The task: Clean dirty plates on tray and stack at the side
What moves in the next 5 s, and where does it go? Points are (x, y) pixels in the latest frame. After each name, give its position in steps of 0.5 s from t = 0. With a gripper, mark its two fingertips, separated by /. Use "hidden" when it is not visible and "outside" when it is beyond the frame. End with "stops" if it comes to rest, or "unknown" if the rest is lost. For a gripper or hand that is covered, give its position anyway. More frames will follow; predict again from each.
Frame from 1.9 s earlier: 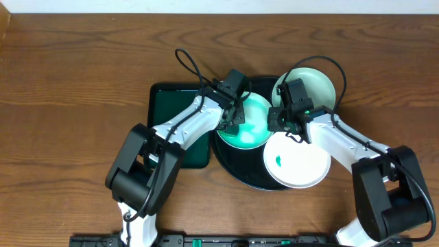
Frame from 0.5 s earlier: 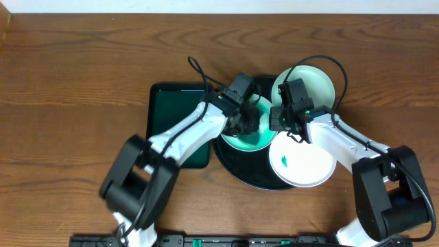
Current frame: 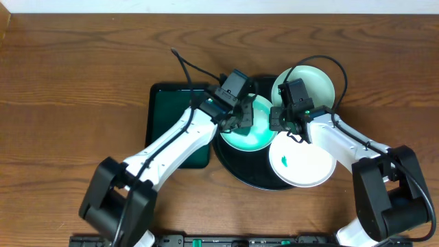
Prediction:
green sponge: (242, 119) (239, 124) (240, 127) (239, 122) (238, 117) (235, 125) (237, 128) (239, 120) (241, 112) (239, 122) (240, 126)
robot's left gripper: (240, 114)/(242, 114) (237, 122)/(239, 122) (243, 125)/(244, 125) (253, 124)/(254, 123) (238, 114)/(239, 114) (233, 122)/(234, 122) (240, 126)/(241, 126) (254, 124)/(255, 124) (241, 106)/(243, 106) (237, 119)/(238, 119) (240, 124)/(241, 124)

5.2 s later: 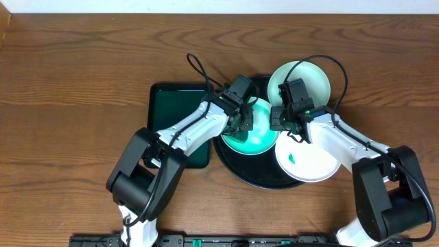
green sponge: (240, 126) (254, 116) (249, 115) (243, 124) (248, 130) (248, 115) (238, 118) (237, 127) (238, 132) (190, 125) (173, 134)
robot's left gripper: (242, 124)/(243, 124) (260, 115)/(261, 115) (245, 110)/(246, 110) (241, 122)/(242, 122) (252, 132)/(253, 132) (247, 111)/(249, 111) (237, 114)/(238, 114) (238, 126)/(239, 126) (250, 126)/(251, 126) (191, 120)/(193, 120) (172, 131)/(173, 131)

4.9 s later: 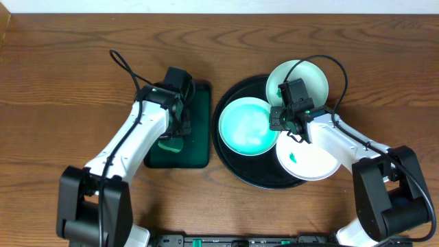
robot's left gripper: (172, 131)/(174, 130) (170, 133)/(172, 133) (146, 122)/(168, 119) (101, 129)/(124, 117) stops

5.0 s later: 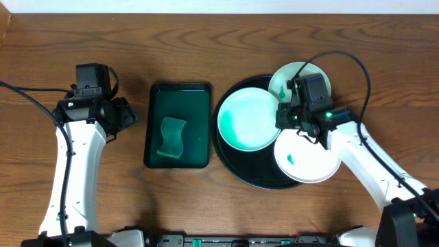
mint green plate: (249, 119) (222, 111) (196, 103) (183, 92) (178, 77) (176, 73) (177, 73) (183, 71) (195, 76) (243, 81) (299, 85)
robot's right gripper: (280, 113)/(280, 113) (259, 94)/(259, 94) (222, 98)/(222, 98) (214, 78)/(214, 78) (197, 68)/(197, 68) (191, 69)/(191, 69) (193, 68)/(193, 68) (200, 68)/(200, 68) (213, 74)/(213, 74) (214, 96)/(214, 96) (302, 84)/(302, 84)

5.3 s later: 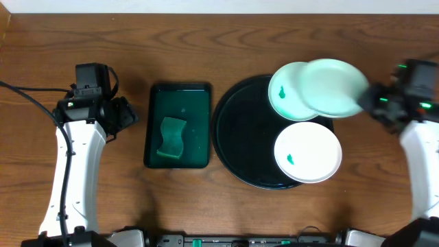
mint green plate: (333, 88) (380, 105) (367, 117) stops
white plate with green stain: (308, 152) (308, 152) (308, 152) (308, 152) (308, 152) (308, 152) (296, 150) (276, 145) (267, 144) stops
robot's right gripper: (366, 100)/(366, 100) (411, 124)/(411, 124) (393, 138)/(393, 138) (377, 136)/(387, 146) (341, 128)/(364, 138) (331, 152)/(352, 160) (332, 169)/(334, 170) (306, 159)/(306, 159) (292, 152)/(292, 152) (288, 139)/(302, 142) (292, 133)/(302, 131)

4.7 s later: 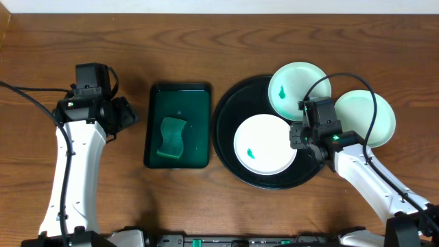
robot's left gripper: (99, 130)/(125, 116) (99, 130)/(125, 116) (99, 130)/(125, 116) (99, 130)/(125, 116) (99, 130)/(125, 116) (99, 130)/(125, 116) (99, 130)/(125, 116) (99, 130)/(125, 116) (99, 130)/(125, 116) (102, 131)/(128, 117) (121, 142)/(142, 129)
robot's right gripper: (292, 131)/(304, 131) (295, 134)/(297, 134) (300, 138)/(300, 138) (301, 144)/(301, 144) (291, 139)/(306, 142) (291, 136)/(302, 135) (295, 136)/(295, 136) stops

